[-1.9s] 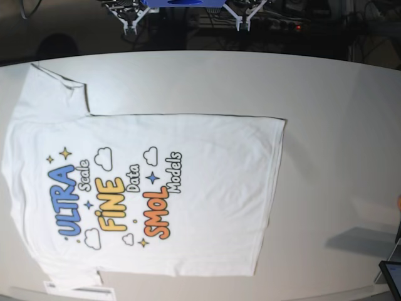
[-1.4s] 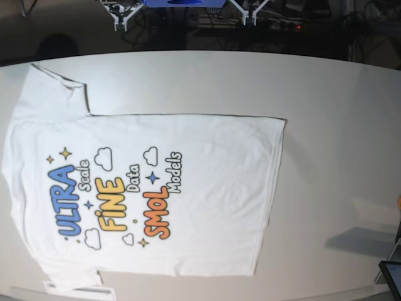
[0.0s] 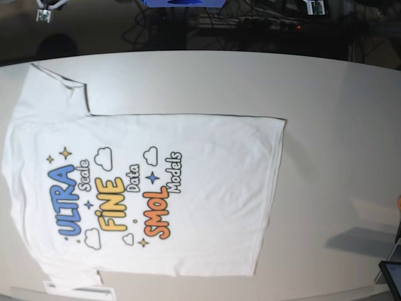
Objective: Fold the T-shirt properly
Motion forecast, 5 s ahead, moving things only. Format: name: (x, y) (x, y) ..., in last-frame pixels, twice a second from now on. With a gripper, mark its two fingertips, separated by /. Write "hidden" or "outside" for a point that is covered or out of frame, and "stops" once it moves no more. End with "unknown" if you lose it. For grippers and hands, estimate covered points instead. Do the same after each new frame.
robot's left gripper: (302, 10)/(302, 10) (306, 45)/(306, 45) (339, 83)/(335, 82) (320, 101)/(316, 100) (319, 100)/(315, 100) (318, 94)/(314, 93) stops
robot's right gripper: (60, 8)/(59, 7) (18, 34)/(18, 34) (26, 82)/(25, 82) (5, 62)/outside (18, 77)/outside (27, 86)/(4, 80) (50, 86)/(31, 80) (42, 82)/(22, 77) (35, 78)/(16, 70) (36, 77)/(19, 70) (49, 85)/(31, 79)

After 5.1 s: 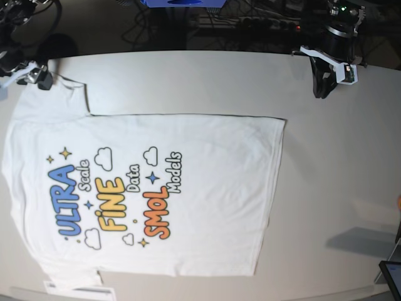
white printed T-shirt: (136, 186) (136, 186) (136, 186) (136, 186) (136, 186) (136, 186) (136, 186) (136, 186) (136, 186) (136, 185) (154, 176)
robot's left gripper: (318, 92)/(314, 92) (318, 92)/(314, 92) (318, 92)/(314, 92) (320, 97)/(314, 97) (315, 101)/(302, 103) (307, 104)/(293, 108) (295, 116)/(282, 121) (279, 123)/(266, 126) (278, 133)/(266, 138) (269, 129)/(257, 133) (303, 110)/(295, 116)
robot's right gripper: (50, 85)/(31, 79) (50, 85)/(31, 79) (57, 89)/(41, 85) (52, 84)/(51, 84) stops

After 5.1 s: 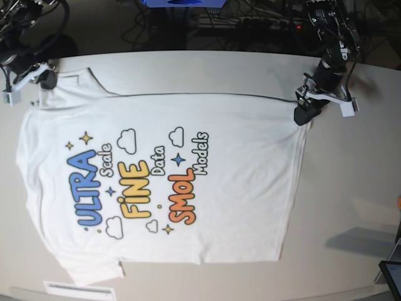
white printed T-shirt: (158, 174) (158, 172) (158, 172) (159, 172) (159, 172) (159, 172) (159, 172) (161, 167) (164, 161) stops
robot's left gripper: (305, 110)/(295, 117) (308, 111)/(295, 118) (302, 97)/(290, 104) (322, 81)/(316, 93) (300, 93)/(296, 105) (292, 106)/(286, 118) (281, 108)/(280, 109) (288, 96)/(288, 96) (293, 103)/(293, 103) (292, 101)/(292, 101) (295, 106)/(295, 106)
robot's right gripper: (53, 83)/(52, 83) (53, 83)/(52, 83) (56, 83)/(55, 82) (66, 85)/(65, 85) (66, 85)/(65, 85) (66, 85)/(65, 85) (66, 85)/(65, 85) (61, 76)/(60, 76) (53, 70)/(52, 70) (46, 76)/(45, 77) (41, 87)/(40, 87)

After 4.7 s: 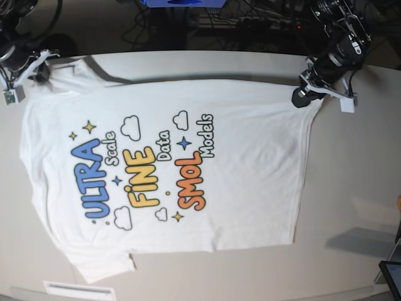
white printed T-shirt: (163, 161) (163, 164) (164, 169) (164, 173) (165, 177) (167, 181) (169, 182) (168, 185) (168, 188) (169, 190) (170, 191)
robot's left gripper: (293, 102)/(292, 102) (295, 108)/(295, 109) (293, 118)/(293, 118) (290, 122)/(290, 123) (292, 128)/(292, 128) (297, 126)/(297, 126) (301, 123)/(301, 123) (304, 137)/(304, 137) (301, 146)/(301, 146) (307, 150)/(307, 151) (315, 175)/(316, 184)
robot's right gripper: (44, 78)/(43, 78) (38, 93)/(37, 93) (42, 110)/(41, 110) (41, 124)/(39, 124) (41, 131)/(40, 131) (41, 143)/(39, 143) (47, 150)/(46, 151) (47, 158)/(46, 158) (55, 165)/(54, 166) (59, 168)/(58, 169) (66, 183)/(48, 188)

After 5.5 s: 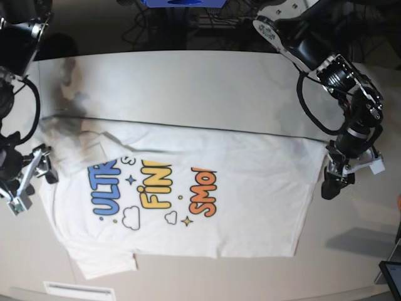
white printed T-shirt: (172, 191) (172, 191) (172, 191) (172, 191) (172, 191) (171, 190) (166, 185) (160, 178) (156, 171) (154, 164) (153, 157)
robot's left gripper: (328, 184)/(326, 198) (326, 171)/(325, 172) (313, 170)/(312, 170) (317, 172)/(306, 174) (312, 161)/(301, 162) (297, 151)/(286, 151) (284, 142)/(272, 141) (283, 133)/(271, 131) (282, 115)/(270, 113) (283, 98)/(271, 96) (284, 91)/(271, 89)
robot's right gripper: (52, 182)/(32, 190) (57, 153)/(56, 153) (77, 146)/(77, 146) (60, 145)/(58, 146) (67, 139)/(52, 147) (63, 139)/(48, 145) (56, 135)/(41, 141) (47, 130)/(32, 136) (41, 120)/(26, 125) (39, 104)/(23, 109) (38, 102)/(22, 107)

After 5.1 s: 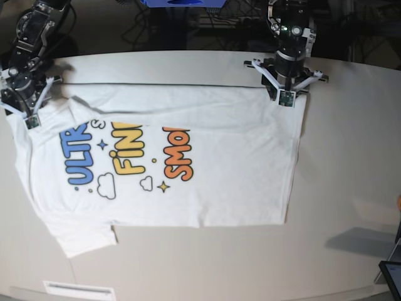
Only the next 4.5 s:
white printed T-shirt: (152, 156) (152, 156) (153, 152) (154, 148) (147, 141) (144, 137) stops
robot's left gripper: (284, 95)/(272, 93) (295, 127)/(282, 126) (284, 111)/(272, 111) (288, 93)/(276, 92) (286, 95)/(274, 94) (285, 93)/(273, 92) (289, 92)/(276, 91) (290, 107)/(277, 107) (289, 125)/(289, 125) (290, 123)/(289, 123)
robot's right gripper: (38, 102)/(22, 107) (38, 102)/(22, 107) (38, 102)/(22, 107) (38, 100)/(22, 105) (29, 90)/(14, 94) (26, 84)/(11, 89) (23, 90)/(8, 94) (14, 101)/outside (33, 92)/(31, 93) (47, 76)/(45, 77)

